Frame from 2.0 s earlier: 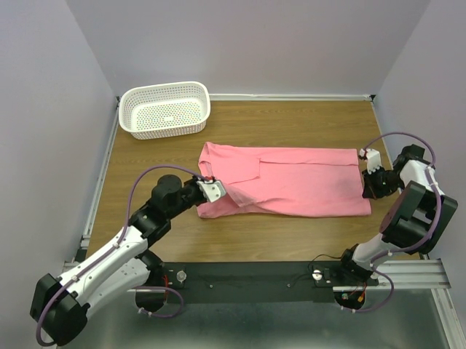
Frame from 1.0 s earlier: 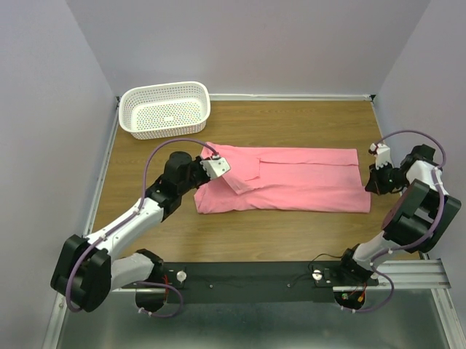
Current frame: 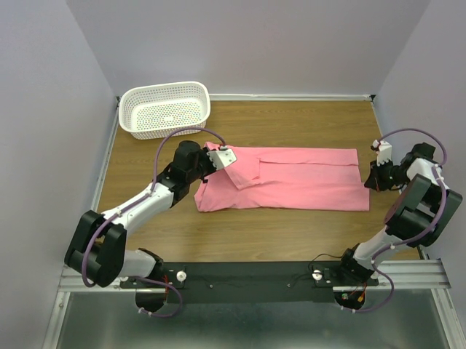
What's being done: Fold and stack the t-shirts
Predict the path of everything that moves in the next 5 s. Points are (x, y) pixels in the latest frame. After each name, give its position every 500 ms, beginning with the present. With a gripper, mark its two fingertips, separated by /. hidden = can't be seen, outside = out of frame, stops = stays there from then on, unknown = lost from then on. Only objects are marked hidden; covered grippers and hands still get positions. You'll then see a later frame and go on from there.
robot's left gripper: (213, 157)/(213, 157) (213, 157)/(213, 157) (214, 155)/(214, 155) (216, 150)/(216, 150) (217, 147)/(217, 147) (219, 145)/(219, 145) (223, 140)/(223, 140) (226, 139)/(226, 139) (231, 139)/(231, 139) (234, 139)/(234, 139) (237, 136)/(237, 136)

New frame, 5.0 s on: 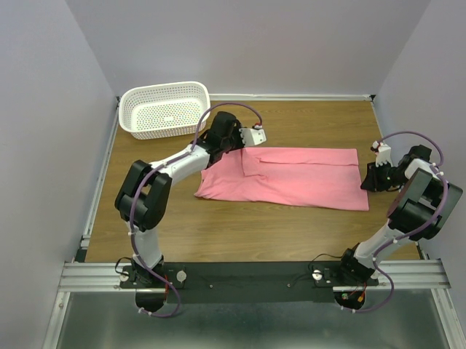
robot's left gripper: (237, 136)/(237, 136) (231, 120)/(235, 127) (175, 108)/(200, 117) (155, 152)/(180, 158) (157, 152)/(181, 157) (157, 152)/(181, 157) (156, 152)/(181, 157) (157, 152)/(182, 157) (196, 178)/(212, 176) (193, 182)/(205, 179) (193, 185)/(205, 181)
robot's right gripper: (361, 187)/(364, 186) (364, 181)/(370, 178) (299, 175)/(302, 168) (243, 171)/(248, 164) (243, 174)/(247, 167) (243, 179)/(247, 172) (250, 169)/(250, 169) (269, 155)/(282, 143) (264, 160)/(272, 145) (242, 148)/(250, 138) (242, 154)/(248, 148)

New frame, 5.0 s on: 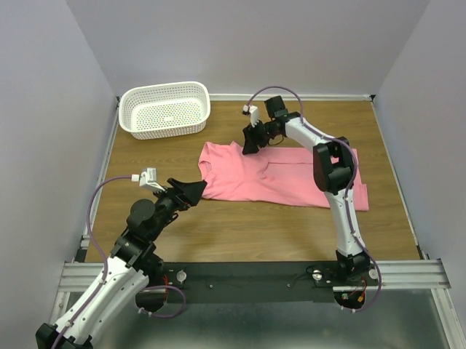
pink t-shirt: (282, 175) (282, 175) (306, 159) (315, 159) (312, 159) (312, 159) (307, 163) (289, 176) (279, 185) stops
robot's left gripper: (193, 185)/(205, 181) (194, 187)/(205, 183) (198, 186)/(211, 181) (234, 169)/(246, 164) (286, 192)/(296, 186) (297, 185)/(300, 182) (294, 180)/(294, 180) (246, 194)/(247, 193) (228, 160)/(243, 166) (219, 184)/(231, 188) (216, 181)/(228, 183)
robot's right gripper: (242, 154)/(248, 147) (246, 154)/(246, 154) (288, 132)/(288, 132) (304, 139)/(321, 130) (320, 163)/(338, 154) (325, 160)/(344, 153) (326, 160)/(345, 153) (323, 164)/(341, 155) (312, 181)/(325, 176) (291, 135)/(303, 138) (285, 130)/(287, 131)

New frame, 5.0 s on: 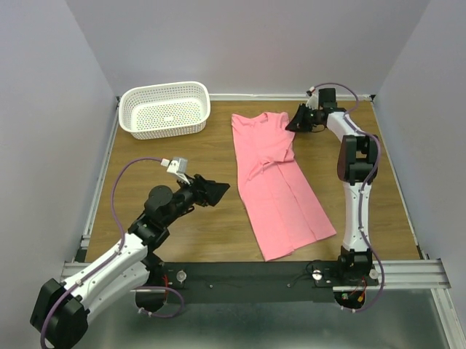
robot's left gripper: (216, 181)/(229, 184) (224, 171)/(238, 172) (229, 167)/(242, 167) (219, 173)/(232, 174) (219, 173)/(232, 174) (219, 173)/(231, 174) (218, 175)/(231, 176) (217, 174)/(230, 175) stops
robot's right gripper: (285, 130)/(286, 130) (283, 113)/(292, 115) (292, 117)/(304, 118) (290, 122)/(295, 124) (292, 124)/(292, 124) (289, 114)/(289, 114) (264, 128)/(264, 128) (268, 124)/(268, 124) (253, 141)/(259, 138) (280, 134)/(287, 130) (282, 141)/(288, 137)

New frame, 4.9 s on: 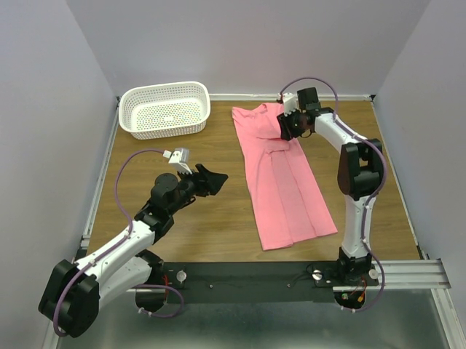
robot's left gripper: (214, 174)/(227, 174) (214, 174)/(226, 175) (214, 175)/(227, 175) (214, 175)/(227, 175) (230, 140)/(243, 139) (240, 127)/(252, 124) (233, 123)/(239, 121) (239, 125)/(244, 123) (242, 124)/(242, 124) (238, 118)/(238, 118) (231, 127)/(237, 123)
robot's right gripper: (282, 138)/(288, 134) (282, 142)/(288, 138) (285, 142)/(285, 142) (285, 148)/(292, 144) (293, 133)/(300, 131) (301, 144)/(307, 144) (302, 143)/(307, 143) (302, 143)/(307, 143) (303, 140)/(308, 140) (304, 139)/(309, 139) (300, 129)/(306, 131)

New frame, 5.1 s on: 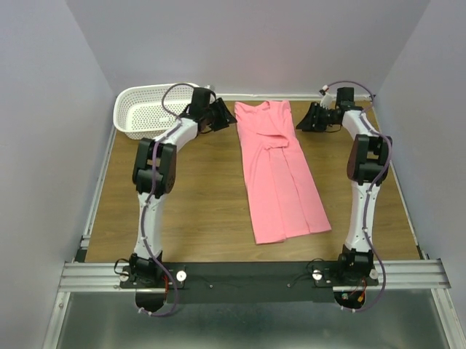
pink t-shirt: (279, 172) (280, 171) (280, 169) (280, 169) (280, 169) (280, 169) (280, 169) (280, 169) (280, 169) (280, 169) (279, 161)
robot's left gripper: (228, 124)/(235, 120) (209, 119)/(218, 119) (196, 139)/(206, 141) (235, 177)/(246, 188) (271, 220)/(279, 241) (275, 229)/(277, 242) (271, 226)/(272, 233) (268, 226)/(268, 239) (271, 229)/(271, 236) (270, 234)/(270, 234) (266, 217)/(266, 217)
robot's right gripper: (296, 128)/(301, 130) (286, 123)/(288, 124) (291, 120)/(292, 120) (301, 136)/(314, 131) (312, 210)/(313, 189) (317, 225)/(314, 207) (319, 229)/(315, 212) (319, 233)/(315, 216) (320, 234)/(316, 219) (317, 226)/(317, 224) (315, 210)/(315, 210)

